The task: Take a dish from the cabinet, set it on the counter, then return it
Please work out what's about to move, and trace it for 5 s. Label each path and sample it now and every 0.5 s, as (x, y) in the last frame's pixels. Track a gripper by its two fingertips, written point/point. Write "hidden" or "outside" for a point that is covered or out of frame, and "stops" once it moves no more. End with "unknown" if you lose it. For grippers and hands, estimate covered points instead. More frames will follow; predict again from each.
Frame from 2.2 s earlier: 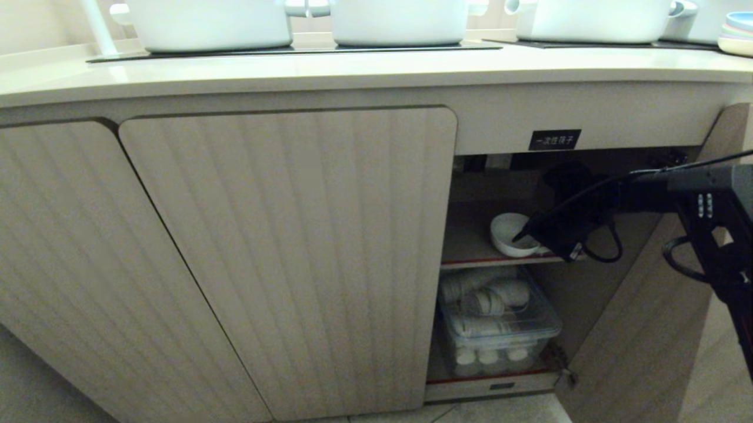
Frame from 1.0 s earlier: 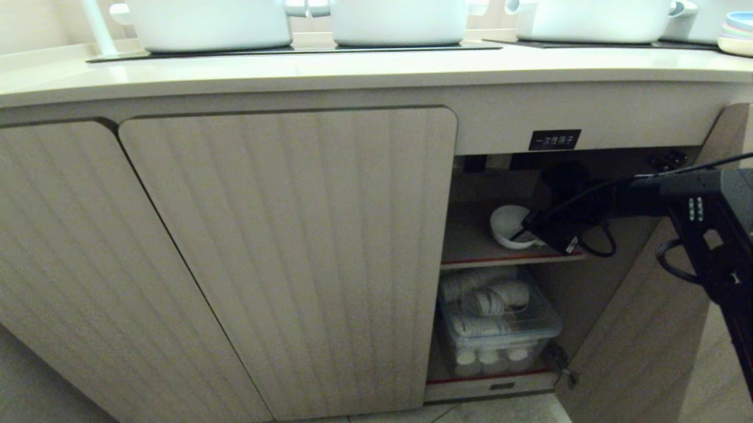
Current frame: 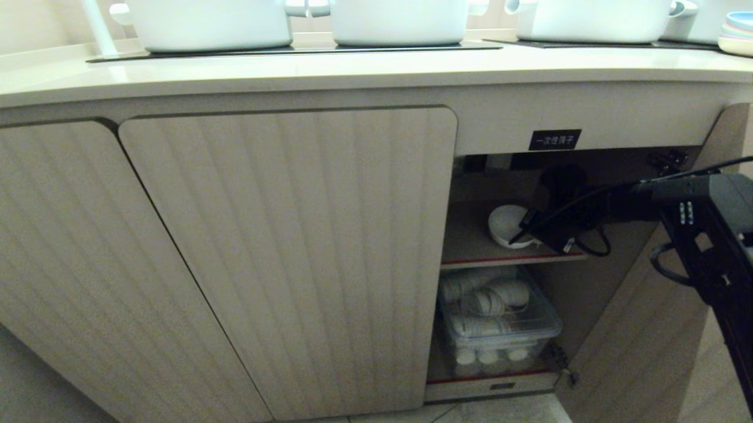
robot's right gripper: (530, 237)/(533, 240) (529, 237)/(532, 239) (528, 237)/(532, 239) (524, 235)/(537, 243) (517, 229)/(545, 246) (514, 226)/(548, 246) (515, 226)/(552, 245) (513, 215)/(552, 233) (514, 212)/(554, 226) (512, 207)/(553, 218) (511, 205)/(552, 213)

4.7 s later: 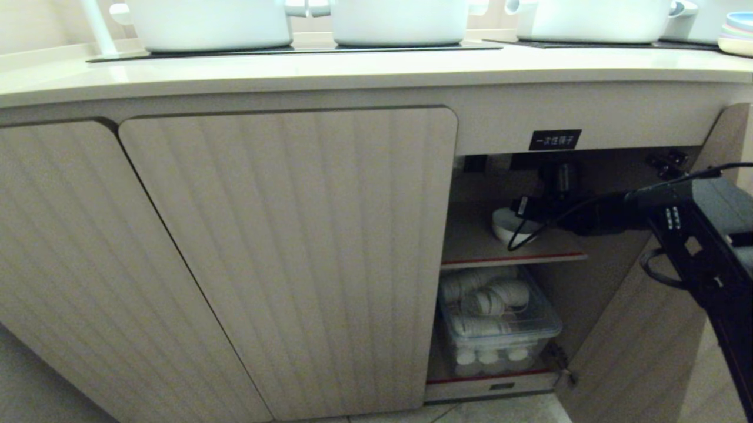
robot's right gripper: (511, 206)/(552, 215) (511, 205)/(553, 212) (511, 199)/(552, 205) (509, 198)/(551, 203) (516, 199)/(542, 203) (527, 202)/(529, 202) (527, 201)/(529, 202) (530, 200)/(531, 200) (531, 204)/(532, 204) (535, 210)/(537, 210) (550, 223)/(552, 223)

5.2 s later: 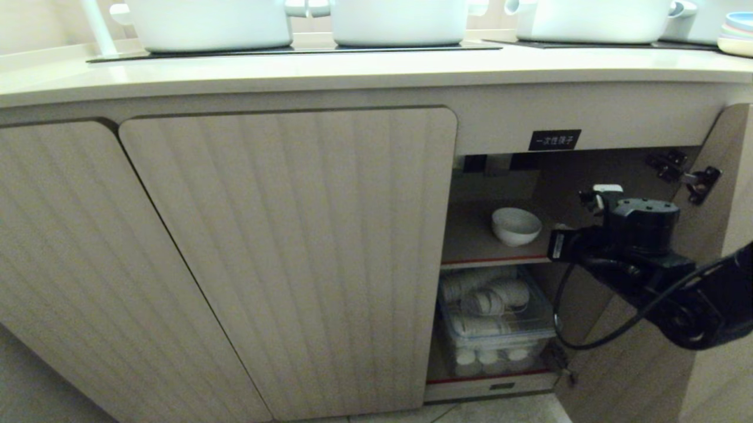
robot's right gripper: (558, 231)/(560, 231) (575, 256)/(577, 256) (588, 272)/(590, 272) (595, 293)/(597, 293) (603, 316)/(606, 316) (610, 340)/(612, 340) (616, 341)/(619, 341) (627, 351)/(629, 351) (636, 359)/(638, 359) (646, 367)/(649, 367) (660, 381)/(662, 380)

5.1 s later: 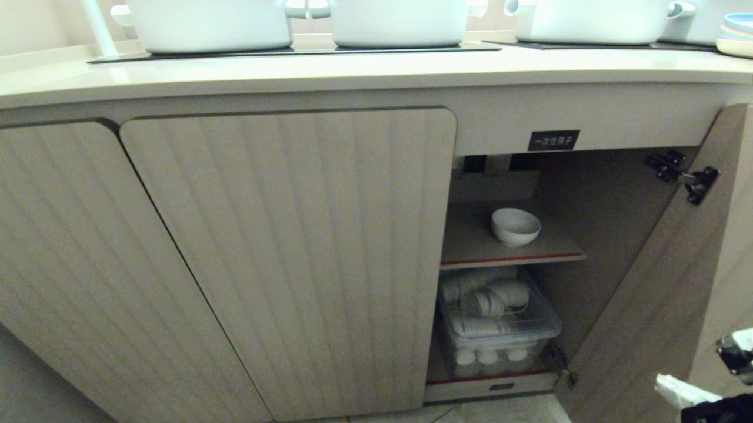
robot's right gripper: (664, 388)/(666, 388) (687, 401)/(690, 400) outside outside outside outside outside stops

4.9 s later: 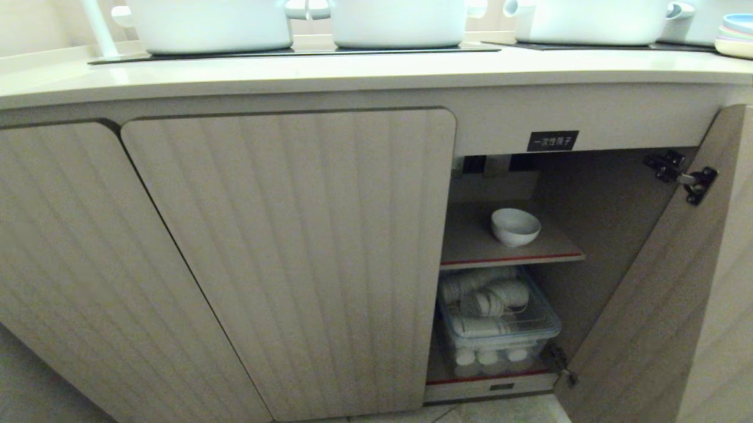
white bowl: (515, 227) (515, 227) (515, 227) (515, 227) (512, 227) (487, 228) (485, 227) (484, 227) (476, 213) (467, 195) (463, 188)

